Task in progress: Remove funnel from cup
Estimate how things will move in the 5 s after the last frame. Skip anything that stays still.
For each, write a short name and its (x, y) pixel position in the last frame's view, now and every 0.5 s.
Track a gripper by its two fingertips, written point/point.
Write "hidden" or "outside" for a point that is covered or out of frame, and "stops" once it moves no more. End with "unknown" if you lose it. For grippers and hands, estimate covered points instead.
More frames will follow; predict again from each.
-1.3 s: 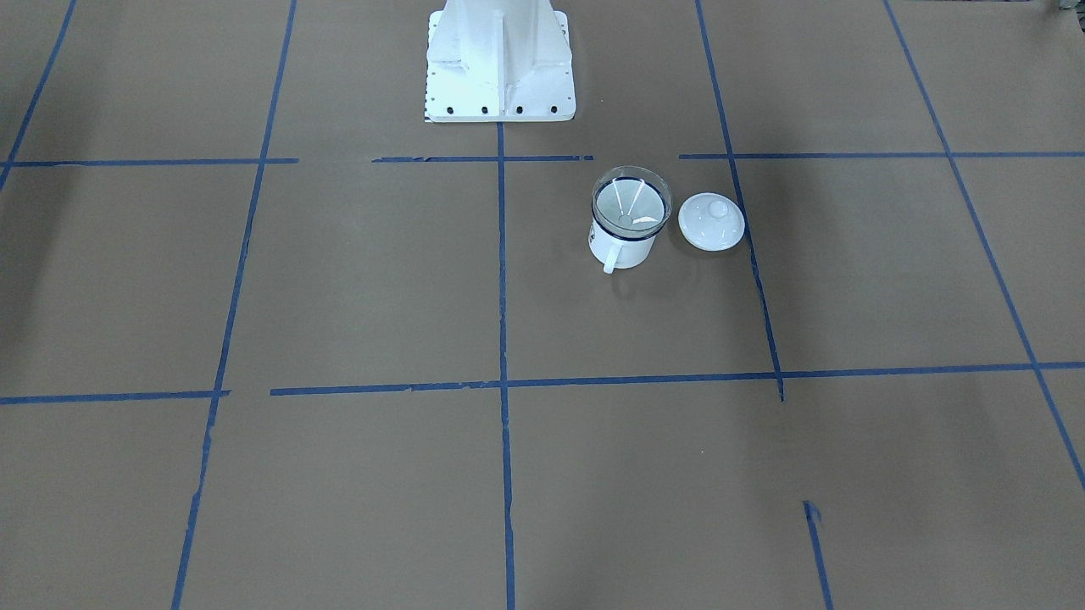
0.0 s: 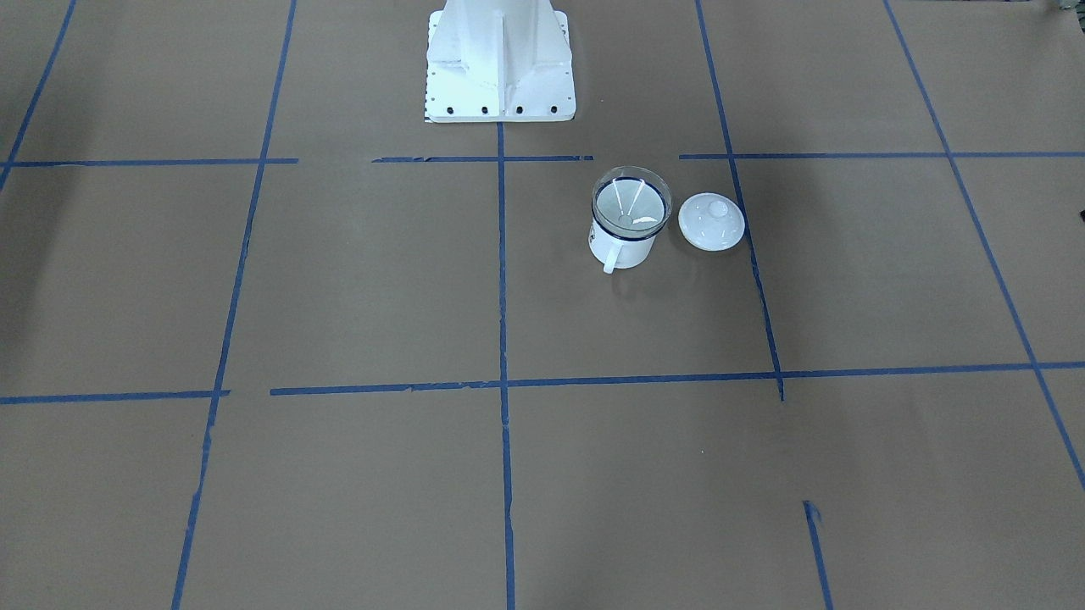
clear funnel: (631, 207) (631, 207) (631, 207) (631, 207) (631, 207) (631, 207) (632, 206) (630, 227) (626, 264) (622, 300) (666, 365)
robot's left gripper: outside (933, 243)/(883, 254) (716, 227)/(667, 253) (633, 204)/(582, 231) (623, 207)/(577, 232) (612, 215)/(587, 228) (602, 219)/(600, 220) (606, 197)/(604, 198) (617, 193)/(615, 195) (601, 292)/(599, 293) (637, 429)/(636, 430)

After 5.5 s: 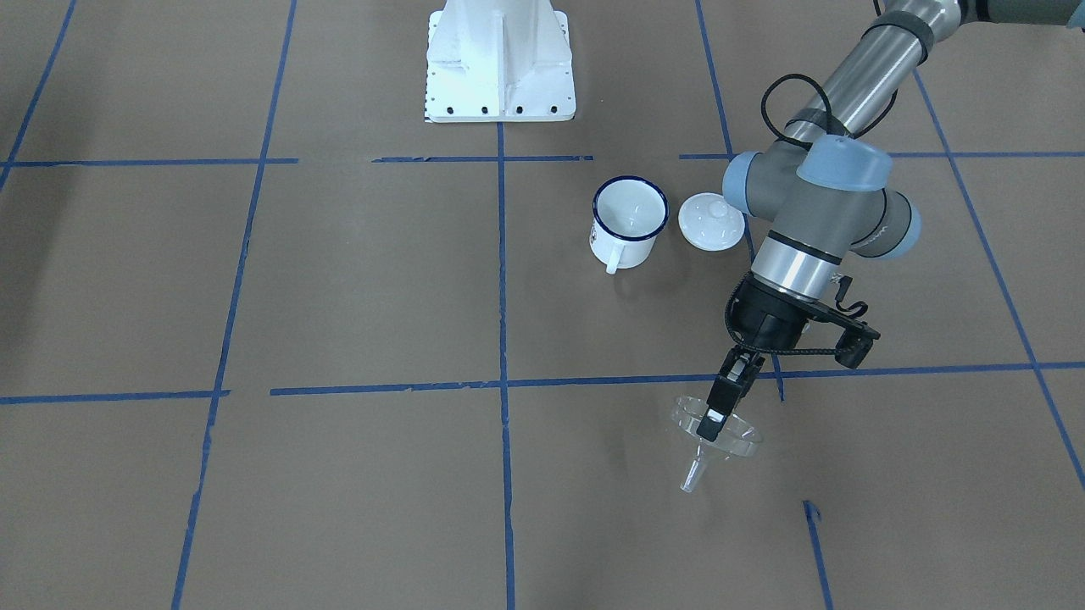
clear funnel: (714, 435) (705, 428) (697, 421) stops
robot's left gripper: (703, 438)/(703, 439) (695, 425)/(694, 426) (686, 420)/(685, 421) (695, 409)/(680, 423) (721, 356)/(695, 370) (805, 260)/(773, 270) (825, 224)/(787, 247) (782, 215)/(739, 241) (748, 223)/(705, 248) (733, 213)/(692, 238) (741, 192)/(701, 215)

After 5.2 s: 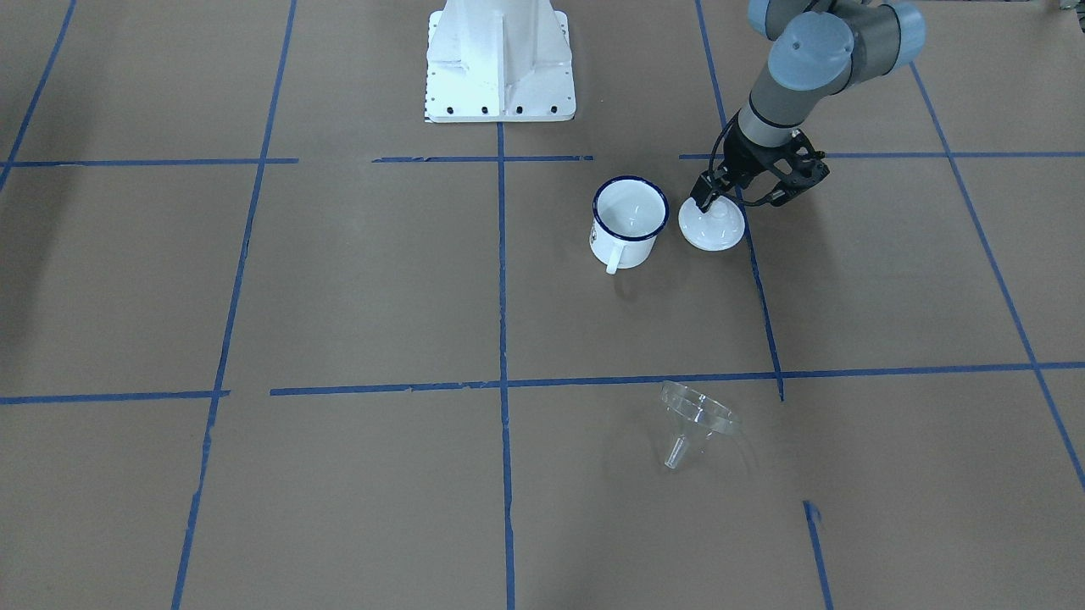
white round lid: (712, 222) (712, 222) (712, 222) (712, 222) (715, 218) (704, 206) (685, 199) (663, 203) (641, 208) stops
robot's left gripper: (738, 187)/(700, 208) (731, 193)/(696, 212) (728, 200)/(697, 218) (723, 208)/(705, 219) (722, 206)/(706, 214) (728, 182)/(711, 192) (684, 181)/(667, 192) (656, 192)/(638, 205) (649, 189)/(631, 201) stops

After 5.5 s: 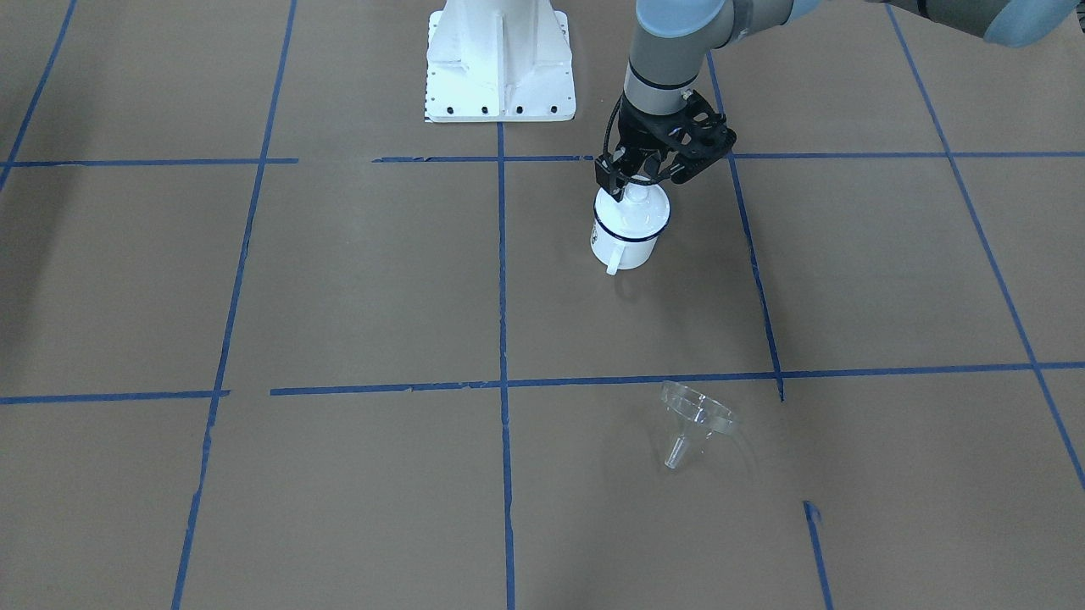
robot's left gripper: (646, 178)/(617, 197) (658, 168)/(611, 198) (717, 193)/(662, 216) (921, 221)/(852, 234) outside outside outside outside stops

